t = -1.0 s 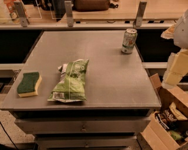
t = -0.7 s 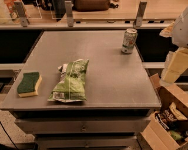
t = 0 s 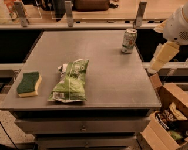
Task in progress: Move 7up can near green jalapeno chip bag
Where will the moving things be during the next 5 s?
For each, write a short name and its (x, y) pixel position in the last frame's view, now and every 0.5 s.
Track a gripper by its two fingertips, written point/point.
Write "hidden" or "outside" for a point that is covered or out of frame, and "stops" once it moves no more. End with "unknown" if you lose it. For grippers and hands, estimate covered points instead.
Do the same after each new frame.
7up can: (129, 41) (129, 41) (129, 41) (129, 41) (129, 41) (128, 41) (125, 42) (121, 41) (117, 42) (111, 51) (101, 62)
robot gripper with yellow fingers: (151, 72)/(154, 29) (146, 65)/(154, 28) (140, 60)/(151, 27) (134, 59)/(146, 28) (127, 57)/(140, 30) (122, 53)/(135, 31) (120, 45)/(128, 33) (117, 43)/(125, 31) (113, 45)/(121, 33) (108, 53)/(116, 40) (98, 65)/(106, 50)

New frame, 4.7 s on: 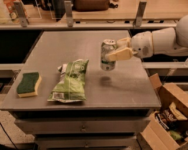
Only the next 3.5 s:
7up can: (109, 55) (97, 66) (90, 71) (87, 71) (91, 68) (91, 71) (92, 73) (93, 73)
green jalapeno chip bag: (71, 82) (71, 82) (69, 82) (67, 83) stops
robot gripper with yellow fingers: (105, 57)/(114, 43) (95, 69)/(102, 53) (88, 75)/(93, 57) (85, 77)/(90, 57) (89, 75)/(94, 54) (98, 88)/(96, 53) (102, 91)/(99, 51) (103, 90)/(102, 50)

